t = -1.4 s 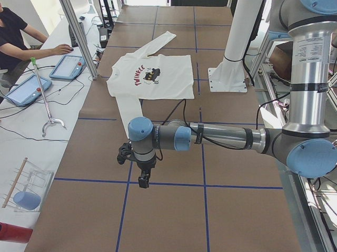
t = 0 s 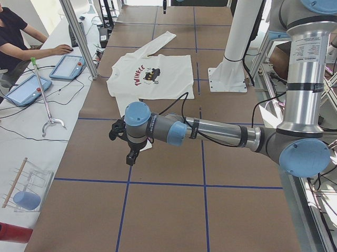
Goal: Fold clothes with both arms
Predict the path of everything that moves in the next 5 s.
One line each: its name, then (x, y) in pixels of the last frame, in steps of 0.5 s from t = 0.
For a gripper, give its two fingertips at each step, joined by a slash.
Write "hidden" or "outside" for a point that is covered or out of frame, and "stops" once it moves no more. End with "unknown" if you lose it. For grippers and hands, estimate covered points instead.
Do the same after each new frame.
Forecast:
robot's right gripper: (165, 15)/(165, 11) (167, 28)/(167, 24) (170, 34)/(170, 29) (170, 35)/(170, 30) (171, 36)/(171, 32) (171, 36)/(171, 33) (169, 35)/(169, 35) (163, 33)/(162, 33) (144, 32)/(144, 32) (131, 38)/(131, 38) (138, 51)/(138, 51)

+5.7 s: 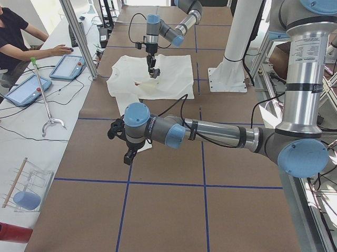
robot's left gripper: (130, 161)/(140, 145) (131, 161)/(140, 145) (134, 154)/(139, 138) (141, 149)/(143, 135) (141, 153)/(141, 139) (139, 154)/(140, 141) (140, 155)/(141, 142) (140, 156)/(141, 143) (140, 154)/(141, 145) (140, 152)/(140, 146) (140, 147)/(140, 147)
robot's right gripper: (150, 73)/(150, 72) (150, 80)/(148, 76) (149, 67)/(149, 61) (150, 44)/(150, 38) (153, 33)/(153, 28) stops

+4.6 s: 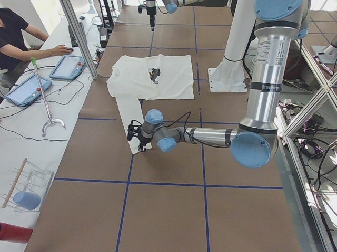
white long-sleeved shirt: (147, 84) (147, 83) (147, 83) (148, 80) (149, 78) stops
robot's left gripper: (140, 151)/(140, 147) (140, 147)/(140, 146) (135, 129)/(135, 129) (130, 86)/(130, 85) (137, 42)/(137, 41) (146, 42)/(146, 42) (154, 47)/(153, 46) (158, 55)/(157, 45) (161, 68)/(162, 57) (166, 73)/(168, 63) (166, 74)/(169, 64)
robot's right gripper: (153, 31)/(154, 27) (153, 31)/(154, 27) (155, 29)/(156, 24) (160, 24)/(161, 19) (161, 22)/(162, 17) (161, 22)/(161, 17) (160, 23)/(161, 18) (158, 27)/(159, 23) (165, 42)/(167, 37) (182, 54)/(183, 49) (187, 59)/(188, 53)

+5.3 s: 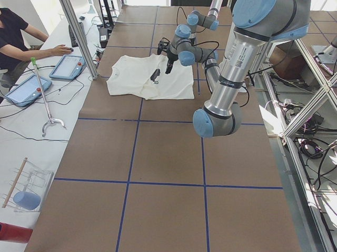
white long-sleeved shirt: (151, 77) (151, 77) (151, 77) (151, 77) (151, 77) (151, 77) (151, 77) (151, 76) (155, 75) (160, 74) (166, 74)
robot's left gripper: (166, 73)/(169, 63) (166, 73)/(169, 63) (170, 82)/(171, 72) (188, 95)/(185, 85) (195, 100)/(191, 93) (194, 100)/(192, 95) (194, 100)/(192, 95) (193, 97)/(193, 97) (194, 92)/(194, 92) (204, 88)/(204, 88) (214, 83)/(214, 83)
robot's right gripper: (188, 59)/(188, 54) (189, 58)/(189, 57) (189, 56)/(189, 56) (188, 55)/(188, 55) (187, 55)/(187, 54) (187, 54)/(187, 54) (187, 54)/(187, 54) (187, 54)/(187, 54) (187, 51)/(187, 51) (197, 42)/(197, 42) (201, 41)/(201, 41)

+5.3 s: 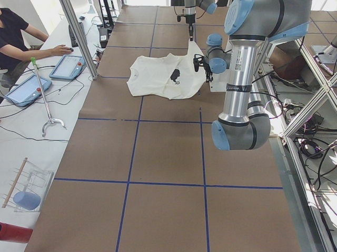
white long-sleeved shirt: (170, 74) (162, 74) (154, 75) (152, 75) (150, 75) (150, 75) (150, 75) (150, 76) (150, 76) (150, 76) (152, 75)
robot's left gripper: (206, 82)/(206, 82) (181, 81)/(181, 81) (155, 82)/(155, 82) (142, 88)/(142, 88) (136, 94)/(136, 94) (134, 92)/(134, 92) (134, 91)/(134, 90) (136, 90)/(134, 80) (138, 87)/(136, 76) stops
robot's right gripper: (191, 41)/(191, 41) (168, 38)/(168, 38) (151, 42)/(151, 41) (140, 46)/(140, 46) (138, 49)/(138, 49) (137, 49)/(137, 49) (137, 50)/(138, 49) (145, 51)/(149, 47) (161, 55)/(164, 51) (166, 57)/(168, 53) (170, 55)/(170, 55)

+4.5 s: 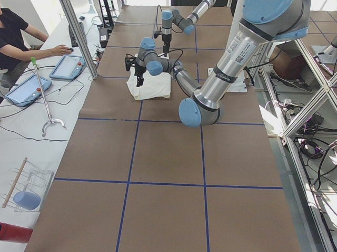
white long-sleeved shirt: (150, 76) (152, 75) (164, 71) (183, 64) (186, 63) (186, 63) (186, 63) (185, 63) (178, 67) (171, 71) (162, 73)
robot's left gripper: (138, 86)/(136, 76) (138, 87)/(136, 76) (140, 85)/(138, 75) (147, 83)/(145, 73) (169, 85)/(166, 75) (186, 86)/(182, 78) (184, 86)/(180, 78) (180, 83)/(179, 80) (172, 81)/(171, 81) (144, 82)/(144, 81) (127, 80)/(127, 79)
robot's right gripper: (166, 57)/(168, 53) (169, 55)/(170, 55) (192, 52)/(192, 52) (217, 50)/(216, 49) (202, 47)/(202, 44) (187, 41)/(188, 39) (184, 42)/(185, 40) (184, 42)/(185, 40) (184, 42)/(185, 40) (181, 43)/(183, 40) (178, 44)/(180, 42)

